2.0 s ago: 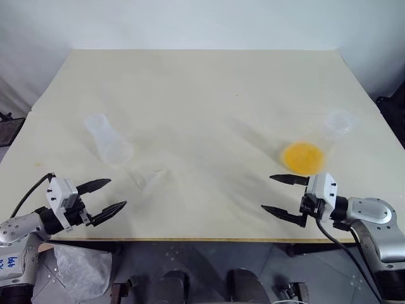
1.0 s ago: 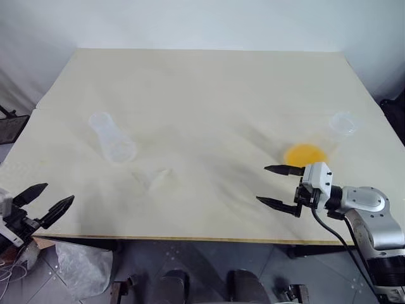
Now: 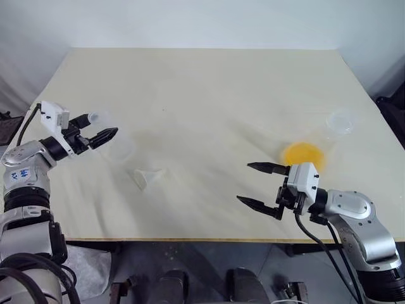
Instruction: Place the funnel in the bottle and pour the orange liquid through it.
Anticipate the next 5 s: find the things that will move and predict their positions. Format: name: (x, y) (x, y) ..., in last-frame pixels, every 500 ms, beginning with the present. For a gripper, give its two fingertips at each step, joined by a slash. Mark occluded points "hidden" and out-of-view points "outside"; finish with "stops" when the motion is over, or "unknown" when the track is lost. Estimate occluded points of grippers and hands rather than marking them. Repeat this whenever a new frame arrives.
translucent empty conical bottle: (110, 141) (113, 136) (135, 124) (215, 141) (233, 163) (244, 168) stops
left gripper: (99, 115)/(118, 129) (104, 119)/(121, 129) (128, 105)/(144, 120) (219, 119)/(225, 143) (244, 145)/(244, 167) (255, 153)/(254, 174) (256, 145)/(256, 176) (238, 144)/(234, 172) (187, 150)/(189, 177) (127, 161)/(136, 186) (90, 168)/(104, 193)
right gripper: (247, 165)/(236, 196) (249, 163)/(237, 193) (249, 161)/(239, 194) (271, 151)/(257, 181) (286, 155)/(269, 183) (288, 156)/(270, 184) (289, 155)/(271, 184) (291, 151)/(273, 180) (288, 152)/(274, 182) (284, 152)/(273, 184) (280, 153)/(272, 186)

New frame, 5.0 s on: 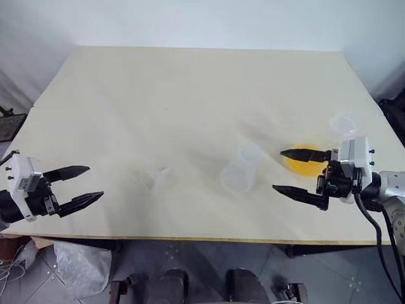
clear plastic funnel: (151, 179) (151, 179) (151, 179) (154, 178) (157, 178) (162, 168) (171, 146) (185, 127) (216, 126) (241, 130) (249, 135)
left gripper: (90, 168)/(104, 193) (121, 156)/(128, 184) (145, 155)/(143, 181) (148, 160)/(148, 177) (152, 165)/(152, 173) (156, 159)/(157, 162) (164, 139)/(164, 143) (177, 120)/(177, 124) (206, 121)/(207, 125) (231, 126)/(231, 129) (238, 131)/(238, 135)
right gripper: (280, 153)/(272, 186) (267, 172)/(261, 208) (264, 176)/(257, 211) (267, 176)/(258, 211) (269, 177)/(259, 211) (270, 176)/(260, 210) (271, 175)/(260, 209) (271, 175)/(261, 210) (279, 173)/(266, 206) (282, 173)/(268, 205) (280, 175)/(264, 207)

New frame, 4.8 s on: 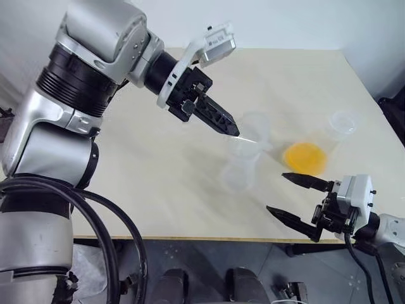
clear plastic funnel: (251, 135) (247, 135) (228, 137) (225, 146) (230, 142) (251, 133) (252, 125) (233, 135) (226, 149) (223, 164) (220, 179)
left gripper: (239, 132)/(239, 136) (236, 131)/(235, 135) (216, 134)/(216, 137) (215, 141)/(214, 144) (220, 136)/(219, 140) (242, 128)/(241, 132) (241, 121)/(241, 124) (223, 129)/(223, 133) (223, 131)/(222, 135) (227, 130)/(226, 133) (232, 129)/(230, 132)
right gripper: (282, 174)/(266, 206) (277, 176)/(262, 208) (275, 182)/(260, 213) (276, 184)/(261, 215) (276, 182)/(261, 213) (277, 186)/(261, 216) (277, 181)/(261, 212) (278, 182)/(262, 212) (277, 184)/(261, 214) (275, 185)/(259, 215) (274, 187)/(257, 217)

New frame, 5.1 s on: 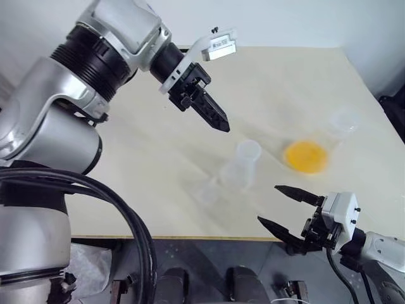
clear plastic funnel: (209, 191) (209, 191) (209, 191) (209, 191) (209, 191) (209, 191) (212, 190) (213, 190) (205, 186) (179, 161) (200, 144)
left gripper: (230, 129)/(228, 132) (201, 155)/(202, 159) (173, 168)/(177, 178) (170, 170)/(173, 187) (190, 179)/(189, 198) (202, 179)/(200, 196) (211, 179)/(209, 195) (214, 181)/(213, 187) (206, 178)/(204, 181) (176, 154)/(176, 157) (197, 136)/(197, 139)
right gripper: (274, 187)/(257, 216) (276, 181)/(262, 212) (278, 179)/(267, 212) (279, 177)/(271, 211) (274, 191)/(267, 226) (275, 196)/(265, 232) (277, 200)/(265, 235) (279, 201)/(267, 236) (280, 198)/(268, 233) (283, 189)/(271, 224) (293, 164)/(277, 195)

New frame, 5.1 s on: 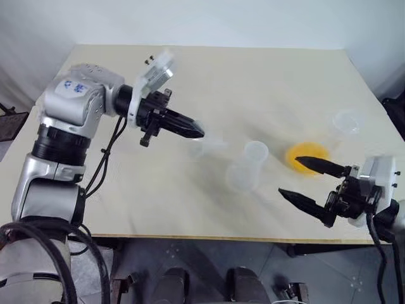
clear plastic funnel: (206, 141) (225, 125) (232, 132) (242, 138) (246, 140) (252, 143) (259, 146) stops
left gripper: (204, 132)/(204, 136) (225, 118)/(225, 122) (233, 128)/(233, 132) (244, 134)/(243, 137) (247, 135)/(246, 139) (251, 135)/(251, 141) (242, 124)/(242, 139) (208, 103)/(207, 129) (207, 141)/(208, 175) (205, 138)/(208, 172) (203, 137)/(207, 171)
right gripper: (295, 158)/(278, 188) (294, 161)/(276, 190) (292, 168)/(271, 196) (291, 175)/(268, 203) (290, 180)/(267, 207) (290, 182)/(266, 209) (295, 177)/(272, 204) (306, 165)/(285, 192) (320, 161)/(299, 184) (364, 172)/(334, 193) (368, 156)/(334, 172)

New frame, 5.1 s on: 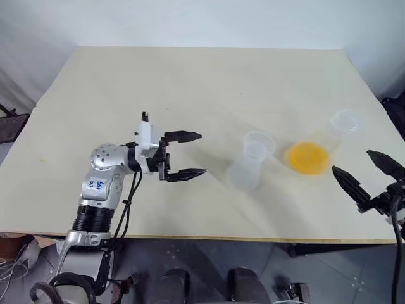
clear flask with orange liquid: (318, 144) (318, 144) (318, 144) (318, 144) (319, 144) (318, 142) (311, 132) (314, 122) (312, 113) (311, 109) (311, 106)
left gripper: (202, 136)/(207, 170) (196, 137)/(201, 171) (194, 137)/(200, 172) (193, 138)/(199, 172) (193, 137)/(199, 171) (195, 135)/(202, 169) (208, 135)/(212, 168) (220, 134)/(221, 167) (227, 136)/(226, 168) (229, 134)/(228, 166) (230, 131)/(230, 163)
right gripper: (366, 151)/(332, 166) (352, 131)/(320, 141) (348, 119)/(313, 128) (348, 118)/(315, 125) (348, 116)/(316, 123) (341, 112)/(315, 119) (318, 100)/(293, 118) (299, 91)/(282, 119) (285, 88)/(273, 121) (277, 91)/(269, 126) (273, 94)/(268, 130)

